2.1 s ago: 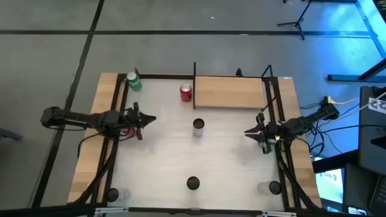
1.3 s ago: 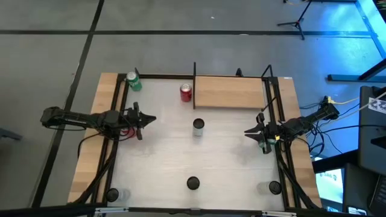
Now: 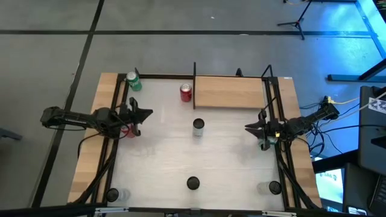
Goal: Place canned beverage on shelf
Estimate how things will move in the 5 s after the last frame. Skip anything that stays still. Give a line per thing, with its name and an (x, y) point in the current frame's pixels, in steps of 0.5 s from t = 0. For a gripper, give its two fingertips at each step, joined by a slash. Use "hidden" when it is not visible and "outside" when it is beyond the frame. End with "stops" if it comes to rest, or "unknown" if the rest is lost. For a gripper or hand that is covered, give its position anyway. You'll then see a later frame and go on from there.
clear bottle with black cap: (198, 127) (198, 127) (198, 127) (198, 127) (198, 127) (198, 127) (198, 127) (205, 121) (221, 104) (240, 85) (251, 77)
robot's left gripper: (153, 110)/(153, 111) (157, 109)/(157, 110) (160, 116)/(160, 116) (160, 116)/(160, 116) (160, 116)/(160, 116) (160, 116)/(160, 116) (161, 116)/(161, 117) (161, 116)/(161, 117) (161, 115)/(161, 116) (160, 112)/(160, 113) (160, 112)/(160, 113)
robot's right gripper: (245, 129)/(245, 127) (242, 120)/(242, 117) (219, 130)/(223, 117) (202, 130)/(209, 113) (194, 130)/(200, 114) (193, 132)/(198, 117) (195, 128)/(198, 120) (199, 123)/(204, 115) (224, 97)/(232, 91) (242, 76)/(251, 73) (252, 72)/(262, 70)

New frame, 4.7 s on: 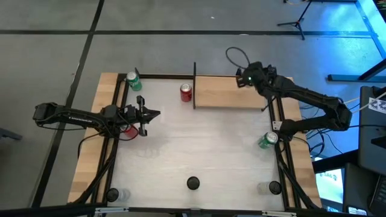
clear bottle with black cap: (248, 77) (253, 77) (257, 76) stops
robot's left gripper: (160, 112)/(160, 113) (160, 112)/(160, 113) (160, 112)/(160, 112) (160, 112)/(160, 112) (160, 112)/(161, 112) (161, 112)/(161, 113) (161, 112)/(161, 113) (160, 111)/(161, 113) (166, 110)/(166, 122) (172, 124)/(170, 137) (166, 154)/(165, 167)
robot's right gripper: (247, 72)/(257, 70) (253, 72)/(263, 70) (255, 70)/(265, 69) (254, 69)/(263, 69) (253, 70)/(263, 69) (251, 69)/(264, 67) (251, 67)/(265, 64) (223, 97)/(231, 87) (213, 124)/(216, 110) (209, 130)/(209, 115) (208, 137)/(207, 121)

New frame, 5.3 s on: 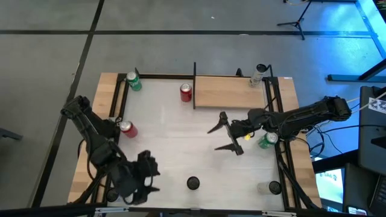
robot's left gripper: (161, 175)/(160, 189) (166, 171)/(165, 187) (164, 177)/(163, 198) (138, 179)/(146, 194) (110, 185)/(124, 196) (108, 189)/(122, 200) (110, 191)/(123, 203) (111, 191)/(122, 201) (116, 188)/(122, 197) (136, 171)/(141, 181) (165, 143)/(167, 153)
robot's right gripper: (214, 148)/(208, 133) (214, 157)/(207, 142) (216, 164)/(209, 149) (214, 161)/(209, 144) (214, 161)/(209, 144) (214, 161)/(209, 144) (214, 160)/(209, 144) (214, 160)/(208, 143) (214, 160)/(208, 143) (222, 165)/(218, 148) (225, 165)/(224, 150)

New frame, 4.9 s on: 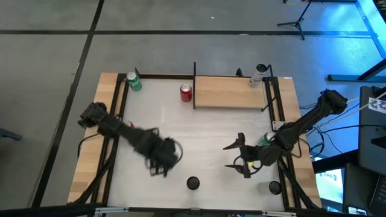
robot's left gripper: (159, 147)/(161, 158) (178, 133)/(177, 143) (183, 133)/(181, 143) (183, 134)/(180, 147) (183, 130)/(181, 145) (161, 129)/(162, 144) (164, 137)/(165, 150) (171, 139)/(171, 152) stops
robot's right gripper: (225, 165)/(223, 150) (224, 165)/(223, 150) (221, 157)/(222, 143) (221, 157)/(222, 143) (221, 158)/(221, 143) (219, 152)/(222, 137) (205, 147)/(207, 133) (191, 148)/(193, 134) (182, 143)/(184, 129) (178, 145)/(180, 131) (178, 145)/(180, 131)

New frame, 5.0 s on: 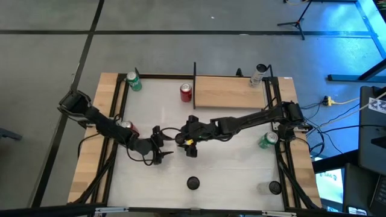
clear bottle with black cap: (182, 142) (182, 142) (188, 136) (214, 120) (242, 103) (257, 93) (260, 89) stops
robot's right gripper: (178, 145)/(180, 131) (178, 145)/(179, 133) (182, 140)/(183, 130) (208, 122)/(212, 112) (237, 100)/(245, 92) (255, 88)/(263, 82) (253, 85)/(262, 81) (255, 85)/(263, 82) (254, 87)/(264, 82) (254, 84)/(265, 78) (249, 87)/(257, 80)

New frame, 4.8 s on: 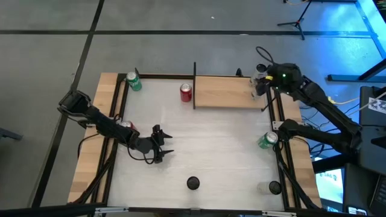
clear bottle with black cap: (193, 183) (193, 183) (193, 183) (193, 183) (194, 184) (196, 181) (199, 178) stops
robot's left gripper: (173, 138)/(174, 150) (176, 141)/(176, 154) (178, 151)/(176, 164) (183, 171)/(180, 184) (188, 184)/(187, 197) (190, 173)/(191, 186) (190, 165)/(194, 176) (189, 160)/(193, 172) (184, 161)/(187, 173) stops
robot's right gripper: (256, 79)/(267, 73) (237, 105)/(242, 95) (224, 143)/(223, 130) (212, 174)/(209, 160) (203, 185)/(200, 171) (201, 184)/(199, 171) (202, 185)/(200, 171) (202, 185)/(200, 171) (207, 182)/(205, 167) (202, 183)/(199, 167) (199, 184)/(196, 168)

